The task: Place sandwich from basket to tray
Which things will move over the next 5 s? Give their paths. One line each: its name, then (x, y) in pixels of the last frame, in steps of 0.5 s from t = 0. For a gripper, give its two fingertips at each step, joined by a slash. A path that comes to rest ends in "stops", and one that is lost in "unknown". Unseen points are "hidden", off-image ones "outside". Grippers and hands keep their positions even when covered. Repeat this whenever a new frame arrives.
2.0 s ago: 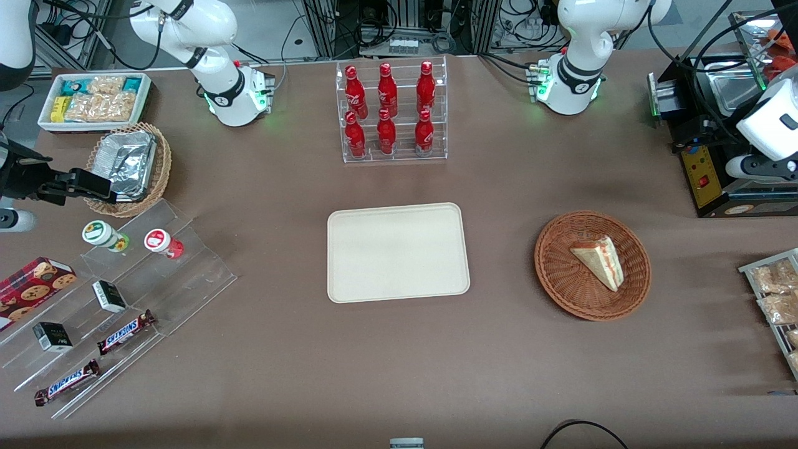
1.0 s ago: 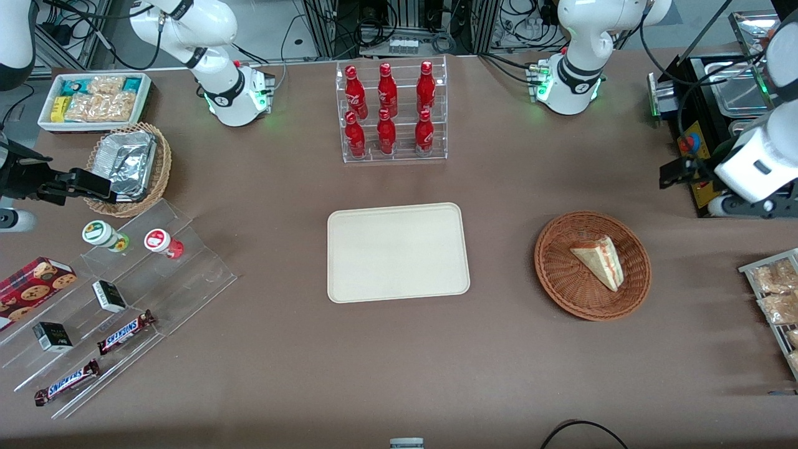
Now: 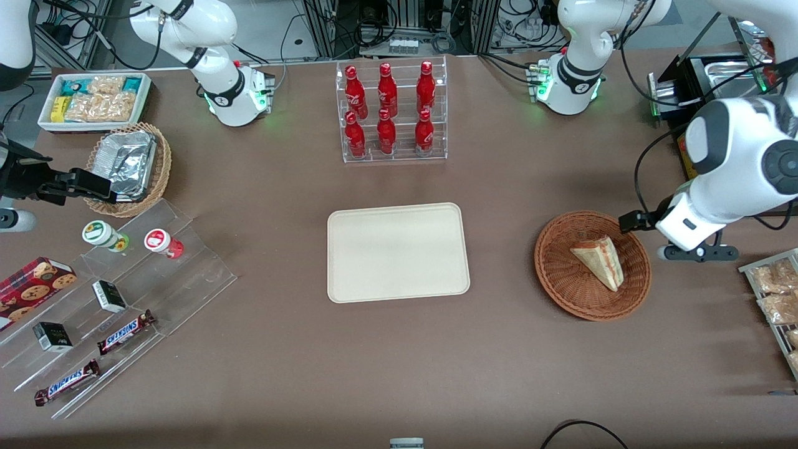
triangular sandwich: (600, 262) (600, 262) (600, 262) (600, 262) (600, 262) (600, 262) (596, 262) (588, 261) (581, 261) (541, 261) (489, 262)
gripper: (624, 230)/(665, 230) (613, 246)/(649, 240) (604, 260)/(633, 243) (595, 265)/(621, 245) (591, 262)/(617, 242) (587, 259)/(612, 240) (585, 261)/(607, 244) (593, 252)/(599, 247) (584, 247)/(589, 244) (534, 246)/(540, 244) (470, 245)/(476, 244)

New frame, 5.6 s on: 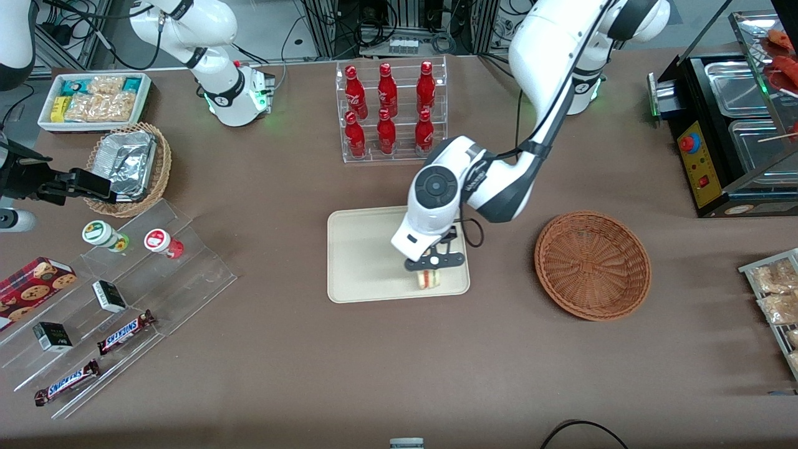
triangular sandwich: (428, 263) (406, 261) (398, 258) stops
gripper: (423, 246)/(429, 245) (401, 245)/(407, 244) (394, 243)/(400, 242) (395, 238)/(401, 238) (398, 240)/(404, 239) (393, 240)/(408, 238) (382, 240)/(414, 235) (379, 241)/(413, 236) (399, 240)/(437, 236) (464, 251)/(506, 249) (535, 254)/(579, 251)

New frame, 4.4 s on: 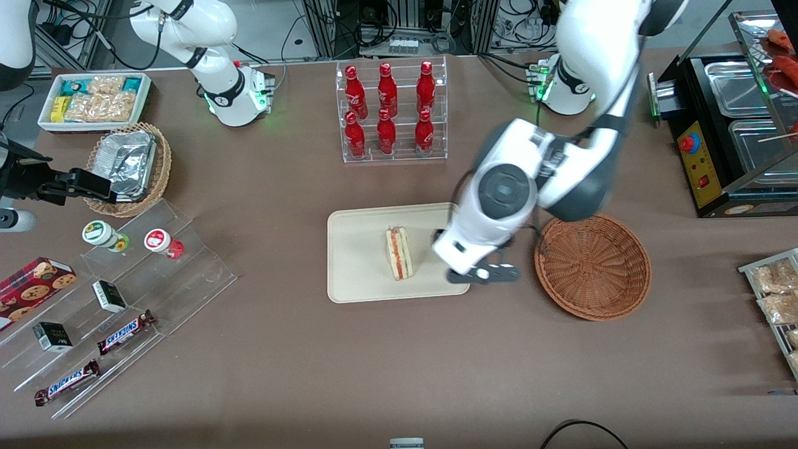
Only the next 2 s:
gripper: (447, 248)/(488, 246) (523, 256)/(567, 254) (580, 241)/(625, 240) (609, 210)/(655, 210) (638, 183)/(685, 181)

